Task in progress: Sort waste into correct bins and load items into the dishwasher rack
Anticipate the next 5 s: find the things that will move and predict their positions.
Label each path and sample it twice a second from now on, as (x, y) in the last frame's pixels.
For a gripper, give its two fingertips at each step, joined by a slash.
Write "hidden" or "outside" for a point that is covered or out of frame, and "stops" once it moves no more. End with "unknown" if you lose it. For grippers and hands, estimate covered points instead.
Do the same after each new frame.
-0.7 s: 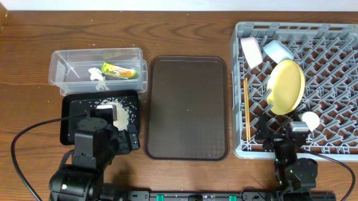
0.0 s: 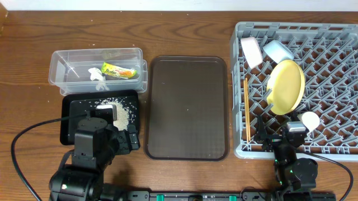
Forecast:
robot's left gripper: (108, 127)/(137, 125) (108, 127)/(137, 125) (104, 126)/(134, 125) (102, 112)/(130, 111) (104, 114)/(133, 115) stops

